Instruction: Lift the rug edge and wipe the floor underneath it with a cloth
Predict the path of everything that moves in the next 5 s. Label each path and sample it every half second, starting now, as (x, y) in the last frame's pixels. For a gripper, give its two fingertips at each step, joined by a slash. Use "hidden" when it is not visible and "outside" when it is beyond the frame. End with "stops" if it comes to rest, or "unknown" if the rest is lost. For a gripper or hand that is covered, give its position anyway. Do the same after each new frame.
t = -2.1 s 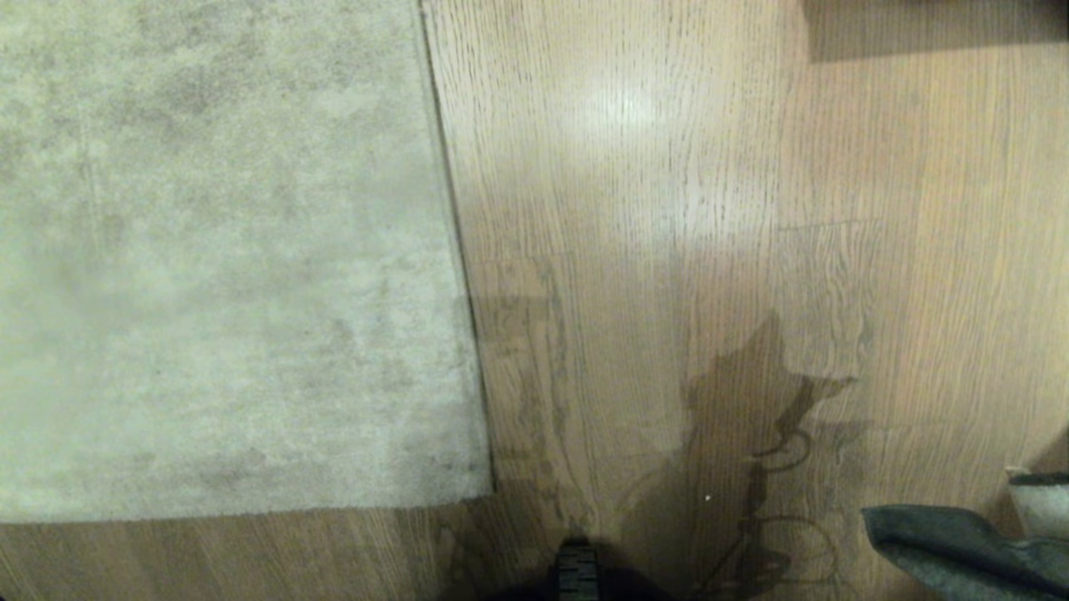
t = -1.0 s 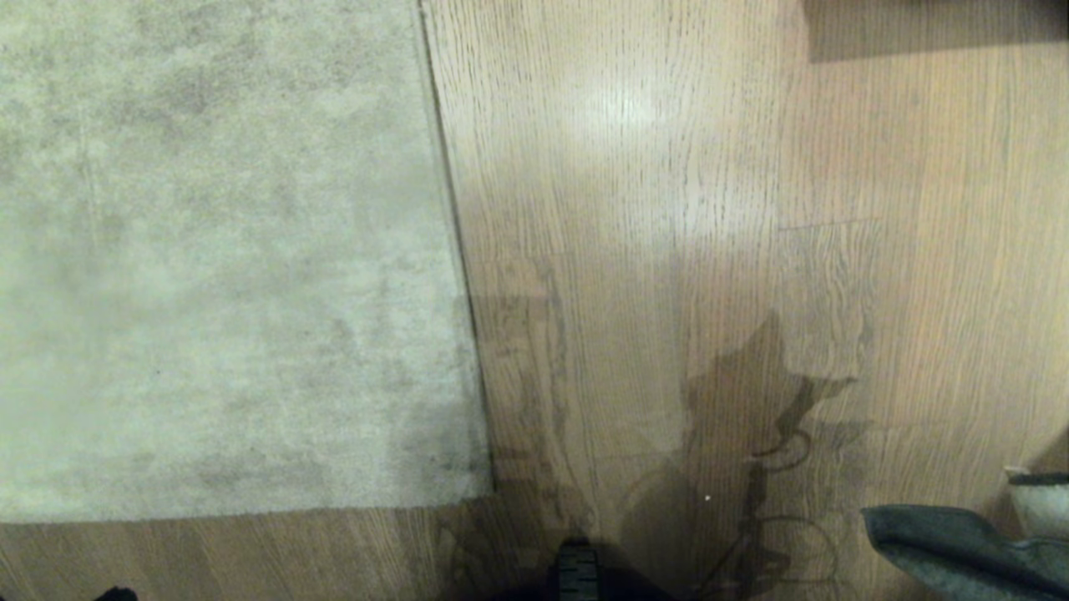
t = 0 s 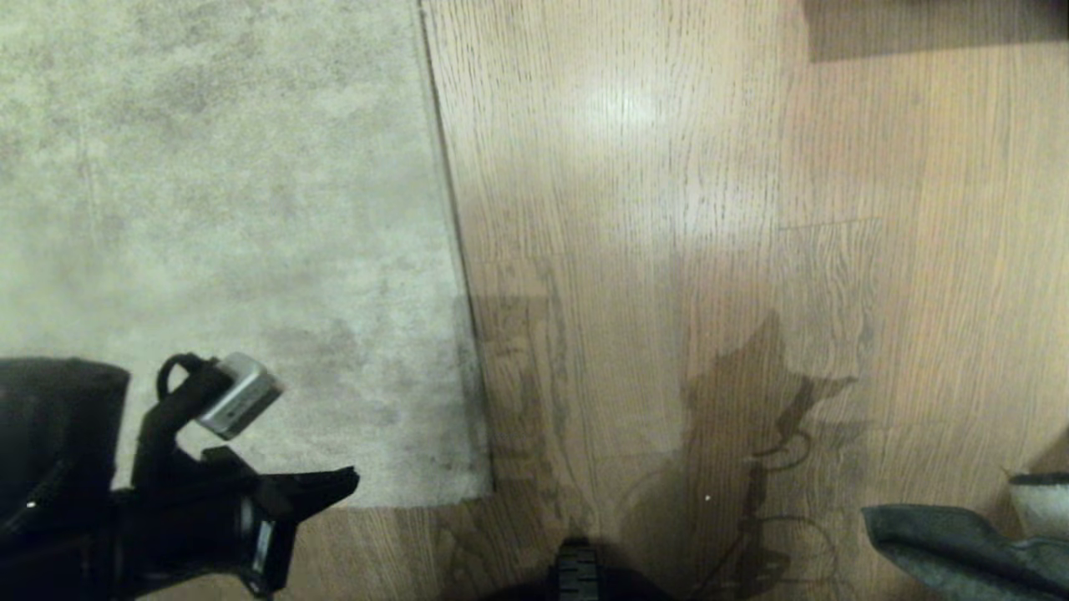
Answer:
robot's left gripper: (362, 481)/(364, 482) (424, 432)/(426, 433) (467, 389)/(469, 389) (466, 366)/(507, 376) (429, 359)/(494, 374) (415, 356)/(488, 373) (416, 356)/(491, 373) (410, 354)/(485, 371) (421, 348)/(494, 364) (413, 347)/(485, 363) (389, 349)/(462, 368)

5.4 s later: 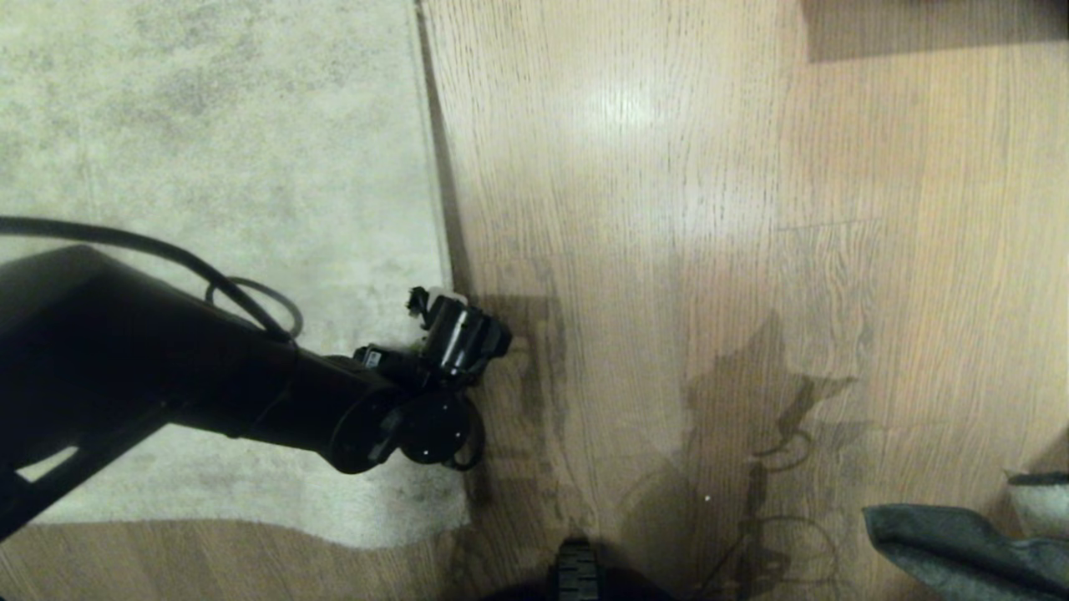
robot's left gripper: (363, 358)/(439, 377) (335, 377)/(413, 399) (318, 385)/(399, 409) (317, 367)/(400, 389) (319, 351)/(404, 374) (337, 355)/(421, 380) (341, 363)/(423, 390) (333, 360)/(415, 386) (342, 360)/(422, 382) (364, 370)/(403, 380) (380, 377)/(386, 379)

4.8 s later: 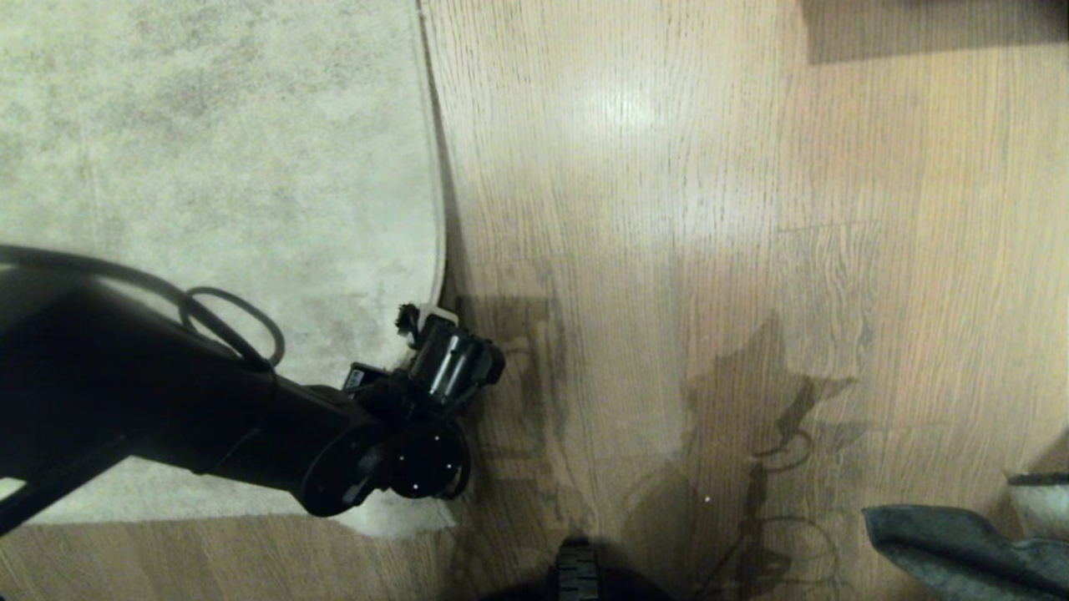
light grey rug: (219, 264) (218, 263) (213, 261) (207, 256) (201, 241) (195, 231) (191, 225) (187, 226) stops
robot's left gripper: (381, 377)/(387, 378) (378, 378)/(384, 380) (362, 371)/(369, 372) (353, 371)/(360, 372) (340, 349)/(347, 352) (342, 303)/(348, 306) (332, 283)/(338, 286) (294, 291)/(302, 293) (270, 305)/(279, 307) (269, 315)/(277, 317) (269, 316)/(277, 318)

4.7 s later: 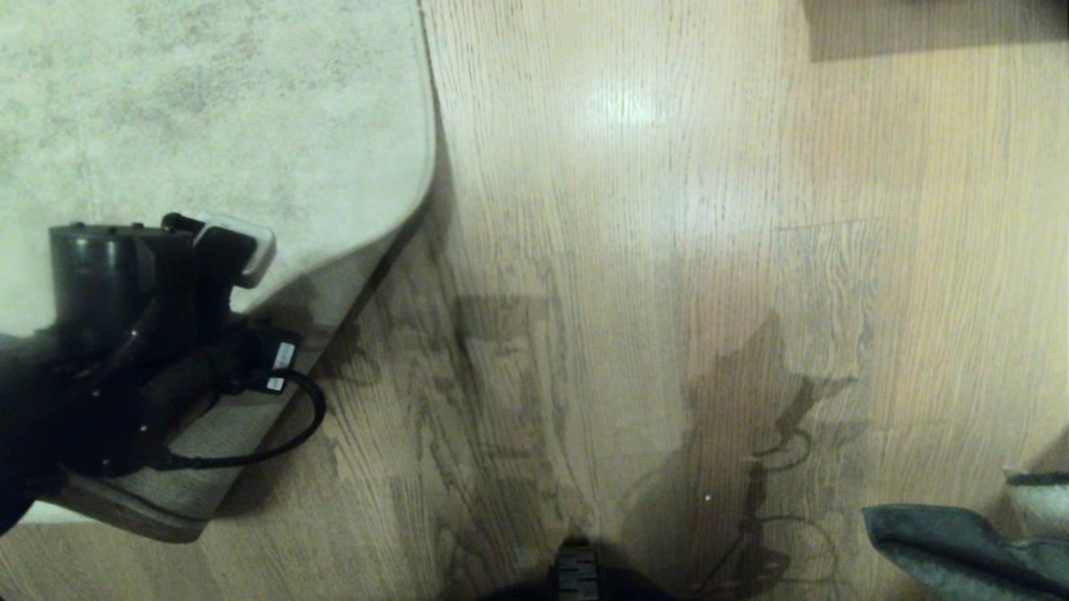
robot's left gripper: (269, 315)/(277, 317) (270, 317)/(278, 319) (271, 319)/(279, 321) (272, 320)/(280, 322) (273, 322)/(281, 324) (275, 326)/(283, 328) (278, 329)/(286, 331) (277, 333)/(285, 334) (277, 334)/(285, 336) (279, 342)/(286, 344) (278, 346)/(286, 348)

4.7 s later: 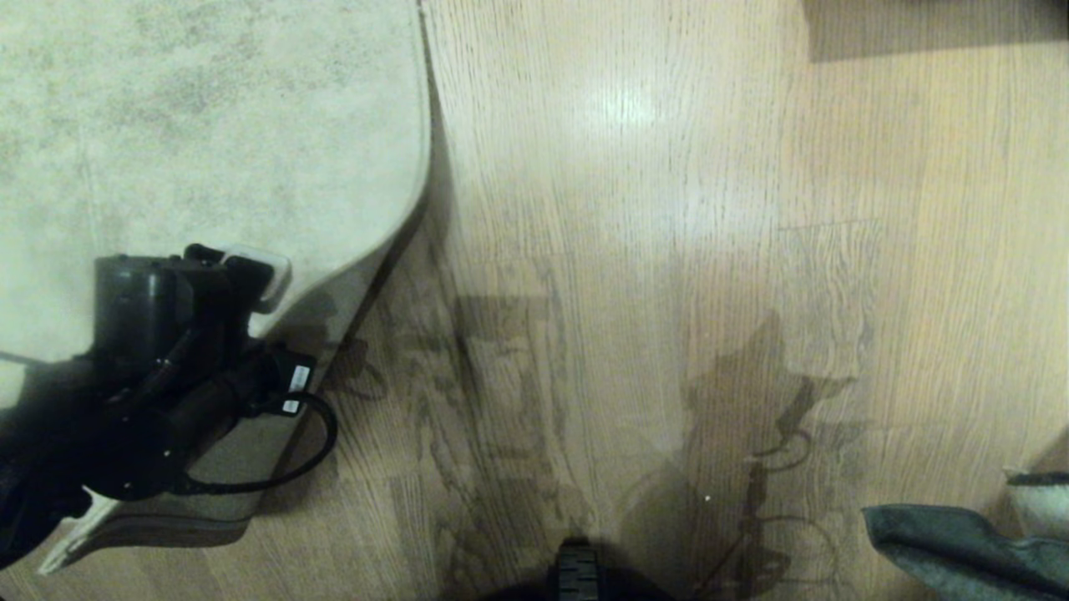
light grey rug: (187, 239) (193, 242) (199, 245) (218, 259) stops
grey-green cloth: (1006, 544) (1006, 544) (1006, 544) (1006, 544) (1006, 544) (1006, 544) (1005, 544) (1000, 539) (975, 508) (898, 440) (742, 378)
robot's right gripper: outside outside outside outside outside outside outside outside outside (994, 445)/(996, 442) (780, 380)/(781, 376)

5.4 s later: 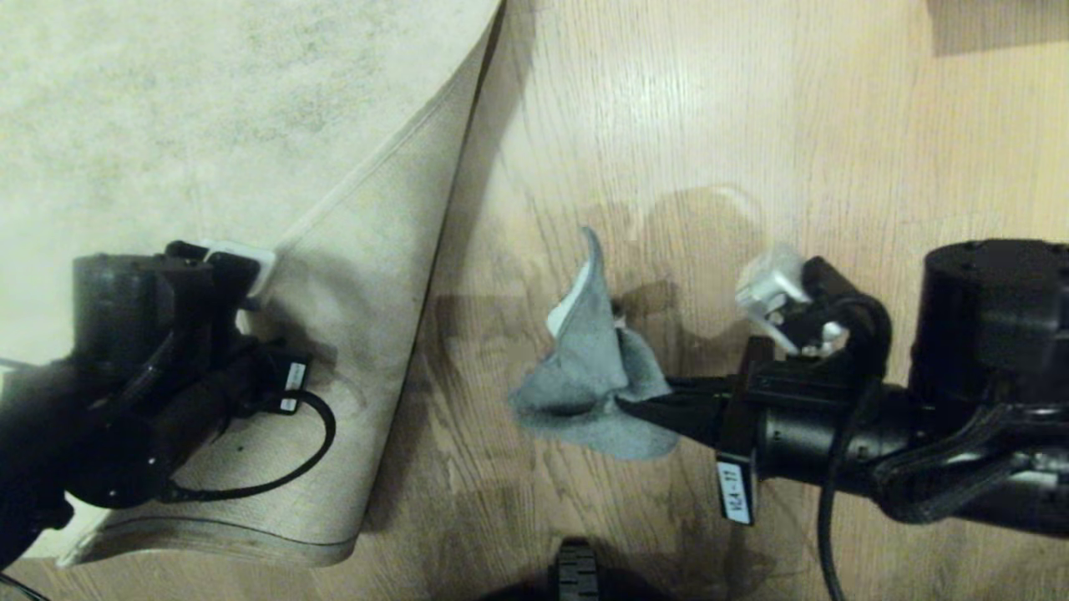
grey-green cloth: (591, 371) (507, 403) (468, 417) (442, 405) (459, 376) (476, 340) (494, 304) (514, 266) (533, 326) (505, 339) (477, 352)
robot's right gripper: (620, 385)/(622, 382) (517, 430)/(520, 426) (479, 439)/(482, 436) (447, 422)/(450, 419) (477, 378)/(479, 376) (508, 330)/(510, 329) (529, 293)/(532, 292) (546, 243)/(549, 242) (546, 335)/(550, 333) (519, 441)/(522, 438) (432, 409)/(436, 408)

